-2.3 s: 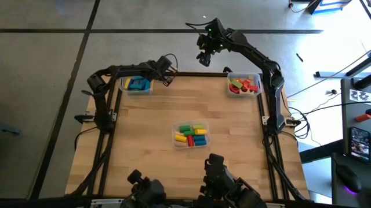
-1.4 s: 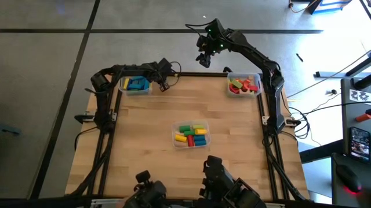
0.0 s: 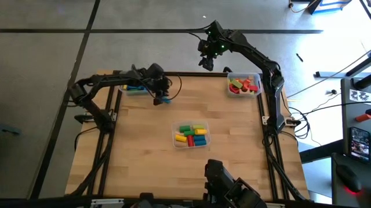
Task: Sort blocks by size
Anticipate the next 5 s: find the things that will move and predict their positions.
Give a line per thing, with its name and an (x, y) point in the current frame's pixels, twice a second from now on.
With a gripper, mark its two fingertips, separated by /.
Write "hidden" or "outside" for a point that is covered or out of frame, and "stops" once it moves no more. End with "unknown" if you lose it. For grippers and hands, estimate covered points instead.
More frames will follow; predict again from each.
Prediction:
blue block: (166, 100) (165, 99) (165, 99) (168, 101) (170, 103) (170, 104) (170, 103) (163, 94) (148, 74) (143, 72) hidden
robot's left gripper: (168, 93)/(168, 95) (166, 96)/(165, 102) (165, 97)/(164, 102) (167, 100)/(168, 103) (169, 102)/(170, 107) (170, 104)/(171, 109) (169, 104)/(170, 107) (166, 96)/(167, 99) (145, 72)/(148, 75) (140, 70)/(144, 73) (147, 72)/(152, 77)

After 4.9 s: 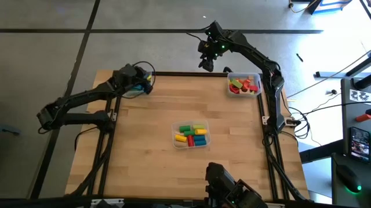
robot's left gripper: (145, 71)/(150, 75) (158, 85)/(159, 87) (161, 93)/(161, 93) (161, 99)/(162, 100) (161, 104)/(161, 105) (156, 110)/(156, 110) (154, 108)/(154, 109) (153, 109)/(153, 110) (150, 105)/(150, 106) (148, 110)/(148, 111) (148, 110)/(148, 111)
robot's right gripper: (199, 65)/(201, 58) (204, 72)/(204, 70) (211, 79)/(211, 79) (224, 81)/(224, 81) (222, 97)/(222, 97) (231, 107)/(231, 107) (233, 108)/(233, 108) stops

